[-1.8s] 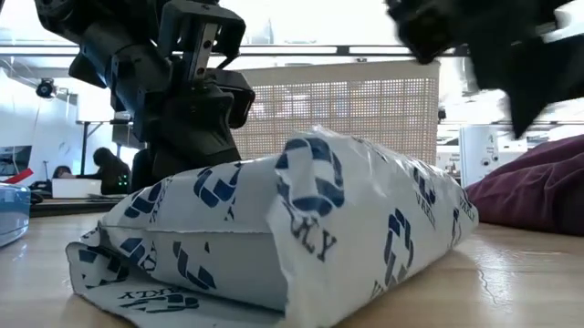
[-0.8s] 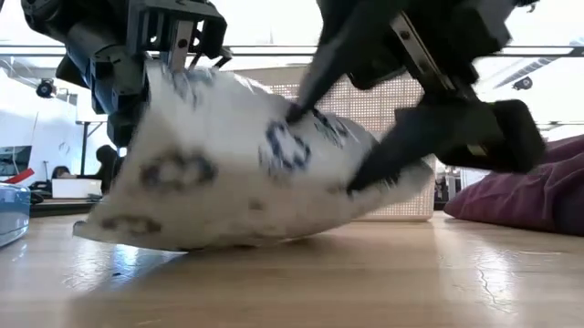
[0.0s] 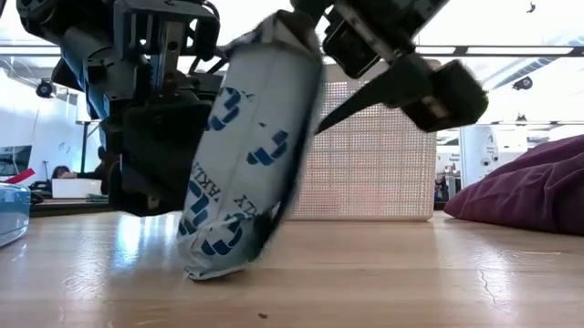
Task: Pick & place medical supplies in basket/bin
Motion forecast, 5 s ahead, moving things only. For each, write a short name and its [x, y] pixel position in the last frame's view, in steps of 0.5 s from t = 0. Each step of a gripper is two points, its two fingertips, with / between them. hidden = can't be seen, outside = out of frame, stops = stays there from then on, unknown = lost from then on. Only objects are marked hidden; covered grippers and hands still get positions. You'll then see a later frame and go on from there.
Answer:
white paper package with blue logos: [252, 149] [264, 150] [259, 123] [242, 77] [226, 32] [272, 17] hidden hidden hidden hidden hidden
blue first aid kit: [9, 214] [9, 214] [9, 214] [9, 214] [9, 214] [9, 214] [9, 214] [9, 214] [9, 214] [13, 215] [24, 219]
robot's left gripper: [211, 206]/[211, 206] [227, 184]/[227, 184] [228, 182]/[228, 182] [230, 185]/[230, 185] [194, 106]/[194, 106] [141, 17]/[141, 17] outside [81, 45]/[75, 24] outside outside outside
robot's right gripper: [263, 92]/[309, 137] [276, 86]/[323, 123] [269, 99]/[341, 151] [258, 144]/[325, 190] [260, 108]/[290, 136] outside [300, 38]/[319, 50] [301, 13]/[320, 29] outside outside/[118, 14] outside

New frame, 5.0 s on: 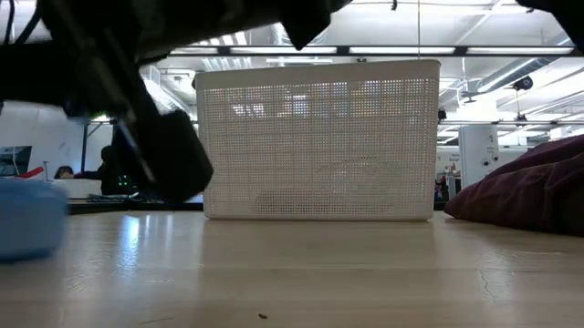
blue first aid kit: [24, 219] [35, 193] [47, 167] [58, 141] [55, 145] [50, 147] [44, 143] [43, 140] [45, 140] [44, 150] [29, 180]
robot's right gripper: outside outside/[20, 211] [39, 251]/[95, 273] [52, 247]/[98, 266] [61, 247]/[98, 262] [72, 248]/[106, 262] [47, 223]/[82, 240] [46, 213]/[79, 230] [43, 211]/[70, 225] [34, 203]/[60, 218] outside/[25, 187]

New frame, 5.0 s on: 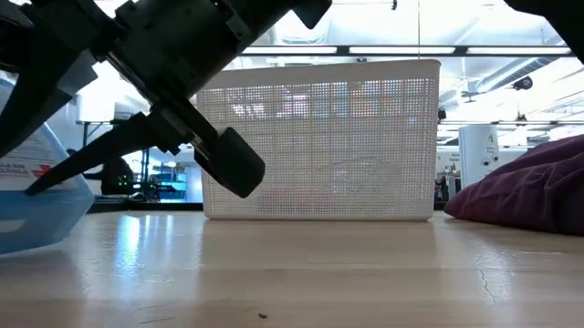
blue first aid kit: [29, 180] hidden hidden [249, 18] [292, 98] hidden hidden hidden hidden hidden hidden
robot's left gripper: outside outside outside [238, 2]/outside [282, 74]/[290, 56] [254, 15]/outside outside outside outside [144, 43]/[121, 3] [151, 93]/[137, 63]
robot's right gripper: outside/[25, 187] [15, 176]/[65, 203] [373, 183]/[399, 185] [415, 114]/[440, 119] [467, 86]/[485, 89] [423, 107]/[437, 113] outside/[325, 1] outside outside outside/[479, 1] [471, 21]/[465, 30]

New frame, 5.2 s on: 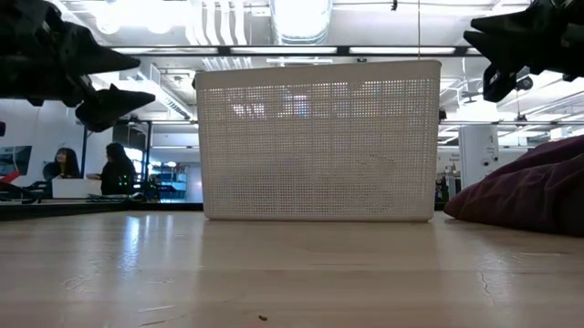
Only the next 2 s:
robot's left gripper: [151, 104]/[138, 76] [152, 127]/[141, 104] [149, 147]/[139, 128] [147, 157]/[138, 140] [147, 157]/[138, 140]

